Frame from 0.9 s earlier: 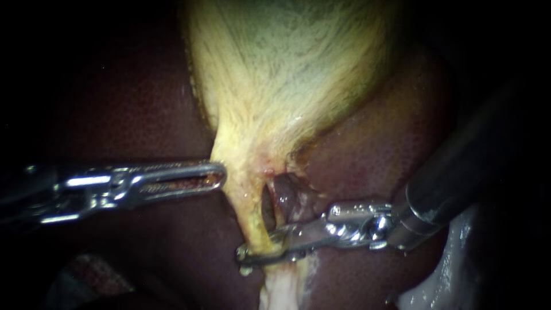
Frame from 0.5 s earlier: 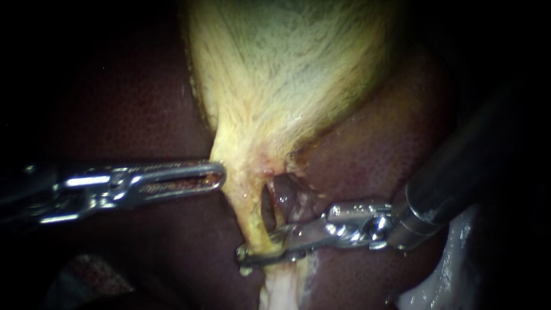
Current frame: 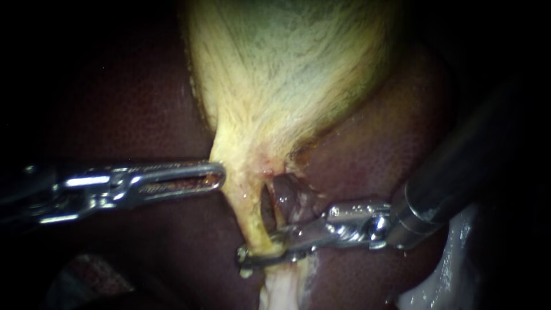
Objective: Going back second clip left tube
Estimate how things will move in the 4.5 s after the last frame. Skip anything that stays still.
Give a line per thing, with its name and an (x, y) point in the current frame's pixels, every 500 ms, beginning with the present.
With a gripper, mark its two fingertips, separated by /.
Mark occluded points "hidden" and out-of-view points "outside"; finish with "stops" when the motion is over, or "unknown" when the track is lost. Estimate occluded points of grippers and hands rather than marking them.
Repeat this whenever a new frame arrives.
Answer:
white surgical clip: (258, 257) (265, 249) (275, 244) (270, 246) (275, 239) (280, 234) (263, 244) (261, 245) (264, 244) (268, 243)
left gripper: (225, 172)/(223, 179) (224, 172)/(222, 178) (224, 171)/(222, 178) (224, 171)/(222, 178) (224, 170)/(222, 177) (224, 170)/(222, 177) (223, 170)/(221, 177) (225, 170)/(223, 177) (239, 168)/(238, 175) (266, 156)/(265, 164)
right gripper: (239, 252)/(240, 264) (257, 223)/(252, 267) (268, 213)/(264, 265) (265, 212)/(257, 264) (269, 208)/(257, 261) (277, 203)/(263, 256) (289, 199)/(287, 249) (328, 177)/(334, 232) (339, 165)/(345, 223) (339, 166)/(344, 224)

